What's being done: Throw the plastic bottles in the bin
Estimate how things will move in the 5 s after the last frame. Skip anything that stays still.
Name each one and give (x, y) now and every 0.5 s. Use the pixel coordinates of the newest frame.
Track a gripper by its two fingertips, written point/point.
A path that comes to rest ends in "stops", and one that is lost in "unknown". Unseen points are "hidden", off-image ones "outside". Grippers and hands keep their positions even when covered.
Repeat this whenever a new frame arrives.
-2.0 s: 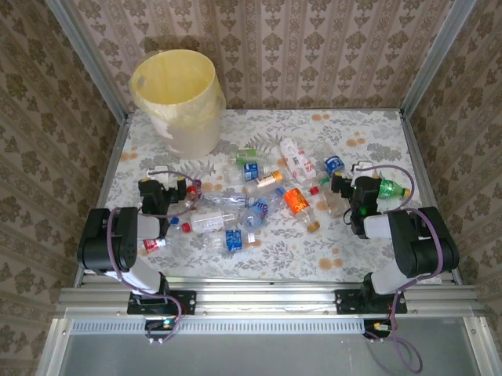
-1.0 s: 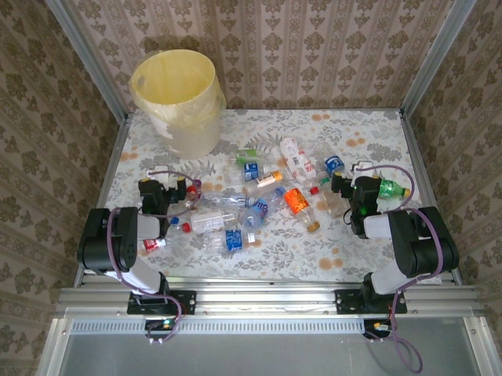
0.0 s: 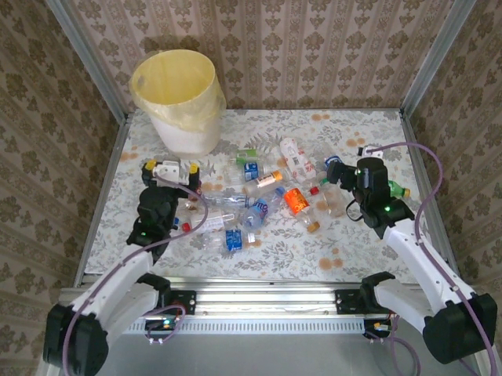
clear bottle with purple label and blue cap: (260, 210) (260, 210) (260, 210) (260, 210) (260, 210) (262, 211) (261, 201) (238, 166) (215, 131) (182, 99) (147, 74)
bottle with orange label and gold cap: (299, 206) (299, 206) (299, 206) (299, 206) (299, 206) (301, 207) (308, 209) stops
robot's left gripper: (158, 160)/(190, 164) (195, 164)/(223, 179) (244, 182)/(264, 195) (255, 193)/(269, 204) (257, 200)/(270, 210) (257, 210)/(265, 215) (262, 209)/(267, 212) (265, 191)/(269, 195) (235, 154)/(240, 157) (174, 117)/(182, 121) (148, 88)/(157, 91)
robot's right gripper: (336, 164)/(366, 170) (323, 183)/(352, 186) (319, 192)/(348, 194) (319, 193)/(348, 195) (320, 195)/(348, 196) stops

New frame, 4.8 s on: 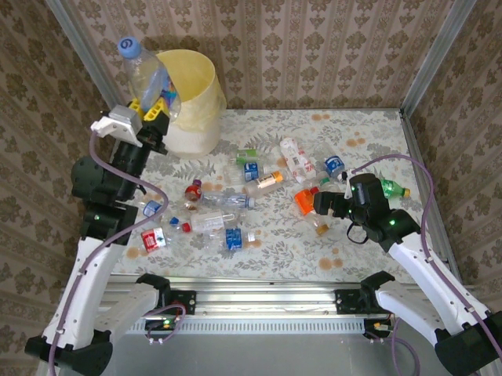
clear bottle with purple label and blue cap: (151, 81) (140, 65) (155, 45) hidden hidden hidden hidden hidden hidden hidden hidden
bottle with orange label and gold cap: (309, 208) (307, 208) (306, 208) (306, 208) (306, 208) (307, 208) (309, 208) (313, 204) (310, 190) (314, 181) (313, 180)
clear bottle with blue label and white cap: (330, 161) (330, 161) (330, 161) (330, 161) (330, 161) (330, 161) (330, 161) (340, 158) (349, 146) stops
robot's left gripper: (151, 97)/(160, 99) (139, 80)/(148, 81) (152, 65)/(166, 65) (153, 74)/(185, 74) (147, 95)/(182, 104) (169, 142)/(197, 152) (160, 158)/(189, 167) (168, 162)/(195, 167) (185, 161)/(209, 165) (229, 167)/(250, 175) (258, 171)/(276, 181)
robot's right gripper: (319, 198)/(347, 198) (319, 198)/(347, 198) (318, 198)/(346, 199) (317, 202)/(345, 202) (312, 211)/(340, 213) (305, 221)/(330, 222) (305, 229)/(324, 229) (312, 229)/(323, 228) (304, 215)/(315, 215) (305, 204)/(315, 203) (303, 204)/(313, 203)

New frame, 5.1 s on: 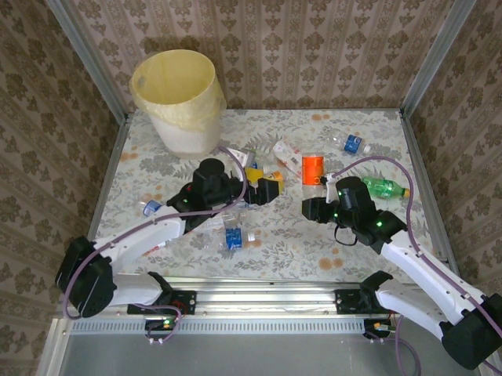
bottle with orange label and gold cap: (313, 180) (307, 182) (303, 185) (300, 186) (299, 186) (276, 175) (253, 164) (226, 151) (194, 132) (172, 104) (157, 82)
clear bottle with blue label and white cap: (350, 143) (348, 148) (346, 153) stops
robot's left gripper: (263, 173)/(281, 183) (286, 173)/(299, 183) (296, 169)/(308, 178) (299, 171)/(308, 178) (301, 173)/(307, 178) (289, 166)/(296, 171) (261, 152)/(272, 159) (218, 136)/(232, 143) (184, 119)/(200, 125) (161, 91)/(179, 98) (144, 70)/(163, 76)
robot's right gripper: (303, 204)/(312, 203) (298, 206)/(307, 204) (294, 210)/(303, 207) (293, 213)/(301, 210) (293, 214)/(301, 211) (288, 216)/(309, 206) (290, 218)/(311, 208) stops

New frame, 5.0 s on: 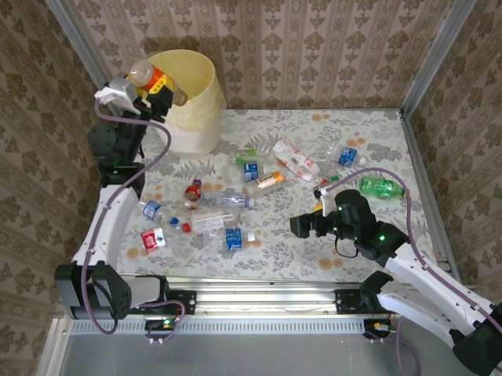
bottle with orange label and gold cap: (157, 82) (147, 71) (146, 70) (180, 145) (202, 167) (221, 162) (225, 162) (226, 163) (225, 162) (220, 162) (199, 126)
white-label bottle with red cap: (210, 222) (210, 222) (210, 222) (210, 222) (211, 224) (216, 233) stops
robot's left gripper: (145, 70)/(164, 76) (132, 61)/(154, 66) (130, 60)/(153, 65) (141, 45)/(173, 48) (143, 74)/(176, 76) (190, 146)/(217, 148) (202, 147)/(225, 149) (211, 156)/(230, 156) (213, 161)/(231, 161) stops

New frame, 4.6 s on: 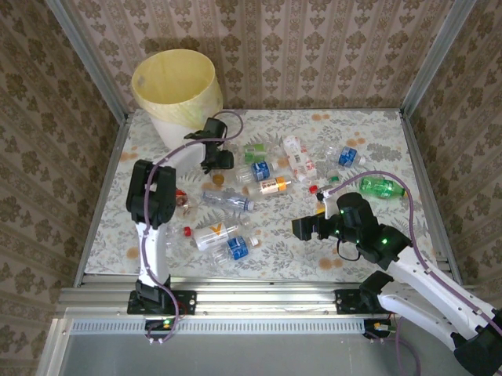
bottle with orange label and gold cap: (219, 161) (195, 117) (170, 73) (146, 28) hidden hidden hidden hidden hidden hidden hidden
robot's left gripper: (214, 164)/(228, 164) (214, 163)/(228, 164) (199, 123)/(217, 128) (141, 40)/(161, 40) (157, 75)/(185, 71) (129, 69)/(167, 71) (156, 134)/(188, 141) (161, 152)/(191, 161) (161, 156)/(190, 164) (162, 159)/(191, 166) (168, 157)/(195, 164)
robot's right gripper: (293, 221)/(316, 212) (293, 221)/(316, 212) (294, 220)/(317, 212) (294, 220)/(317, 212) (294, 219)/(317, 211) (303, 196)/(330, 196) (315, 161)/(344, 162) (327, 163)/(352, 153) (333, 160)/(357, 149) (333, 164)/(354, 154) (334, 165)/(351, 160)

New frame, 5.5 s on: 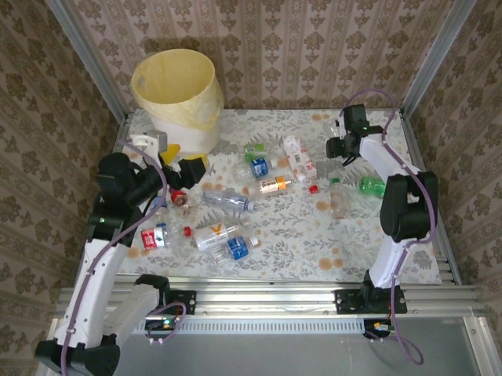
clear bottle with blue label and white cap: (336, 141) (318, 127) (299, 146) (292, 157) (289, 159) (288, 159) (257, 152) (225, 147) (202, 138) (184, 113) (168, 84)
robot's left gripper: (180, 147)/(204, 156) (220, 140)/(240, 152) (258, 138)/(275, 152) (282, 138)/(296, 153) (289, 144)/(298, 153) (288, 145)/(296, 153) (256, 132)/(265, 139) (216, 126)/(229, 134) (193, 121)/(207, 128) (164, 92)/(180, 97) (137, 49)/(157, 54)
robot's right gripper: (333, 151)/(351, 149) (311, 138)/(329, 135) (291, 161)/(306, 155) (283, 173)/(297, 167) (281, 176)/(294, 169) (278, 179)/(297, 169) (280, 190)/(302, 178) (285, 208)/(306, 197) (293, 215)/(315, 204) (302, 209)/(325, 196) (305, 206)/(329, 191)

